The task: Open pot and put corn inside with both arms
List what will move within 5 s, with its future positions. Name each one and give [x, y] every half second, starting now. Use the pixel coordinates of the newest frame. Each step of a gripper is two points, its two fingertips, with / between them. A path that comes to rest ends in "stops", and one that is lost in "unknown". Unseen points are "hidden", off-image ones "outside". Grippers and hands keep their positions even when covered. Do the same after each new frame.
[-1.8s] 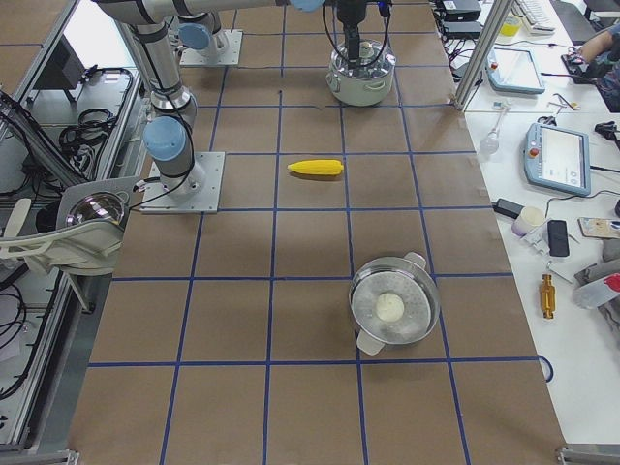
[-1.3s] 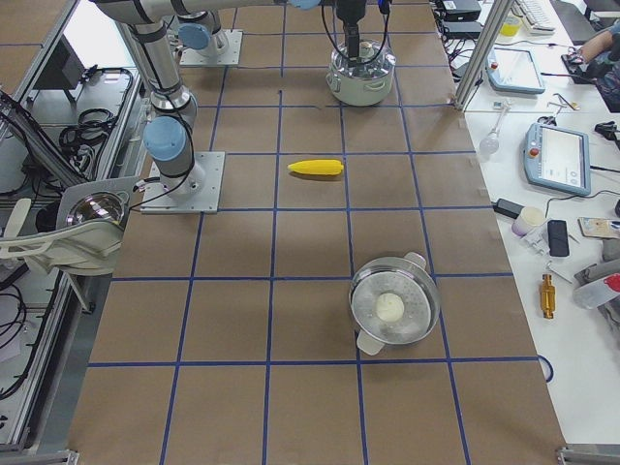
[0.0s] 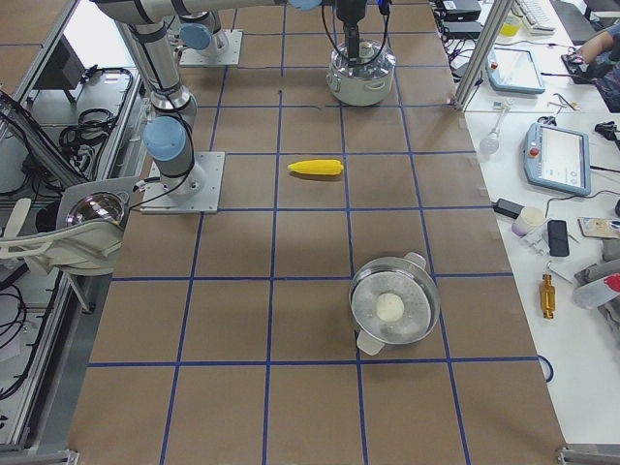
glass pot lid: [362, 55] [362, 55] [362, 55] [362, 55] [362, 55] [362, 55] [363, 43] [364, 30] [361, 14] [349, 15] [342, 23]
robot's left gripper: outside outside outside [362, 14]/[366, 27] [367, 35]/[371, 48] [366, 44]/[370, 56] [365, 48]/[367, 55] [368, 28]/[370, 34] [363, 4]/[365, 10] [351, 6]/[352, 11] [343, 17]/[344, 22]

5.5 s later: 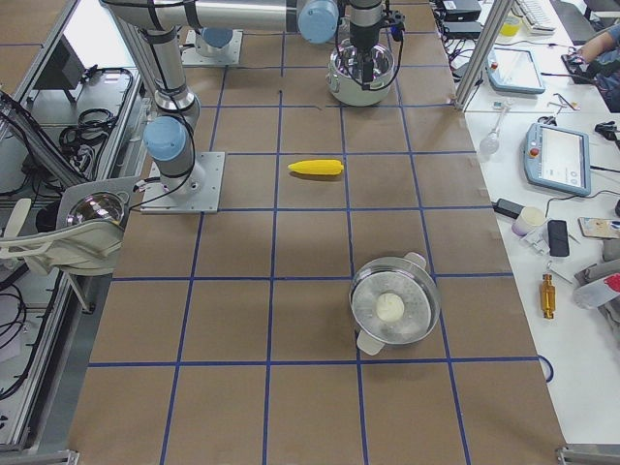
yellow corn cob: [316, 168] [316, 168] [316, 167] [316, 166] [316, 165] [324, 160] [338, 140] [354, 111] [371, 83] [370, 64] [367, 50]
robot's left gripper: [340, 21]/[341, 26] [340, 19]/[341, 27] [346, 2]/[347, 12] outside outside outside stops
robot's right gripper: [362, 71]/[365, 91] [349, 113]/[349, 133] [331, 145]/[330, 164] [323, 157]/[322, 176] [323, 165]/[322, 174] [327, 165]/[327, 171] [348, 149]/[348, 156] [371, 122]/[371, 123] [378, 94]/[378, 95] [377, 69]/[377, 70] [372, 63]/[372, 64]

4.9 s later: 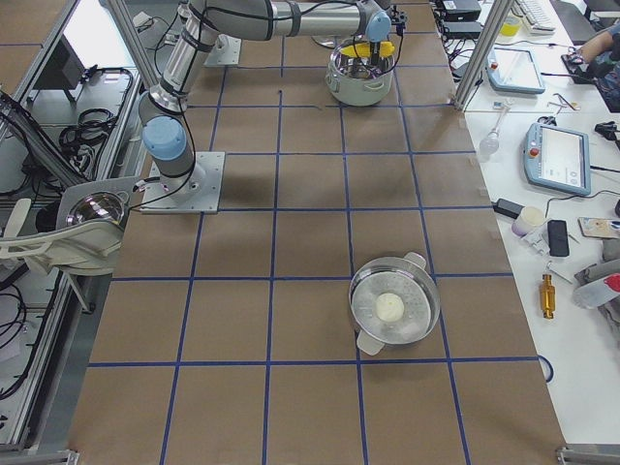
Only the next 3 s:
yellow corn cob: [368, 49] [363, 52] [362, 58] [362, 64] [361, 69] stops
robot's right gripper: [373, 62]/[373, 63] [367, 62]/[367, 66] [366, 53]/[369, 68] [372, 43]/[376, 59] [380, 44]/[385, 61] [362, 53]/[365, 72] [357, 53]/[359, 73]

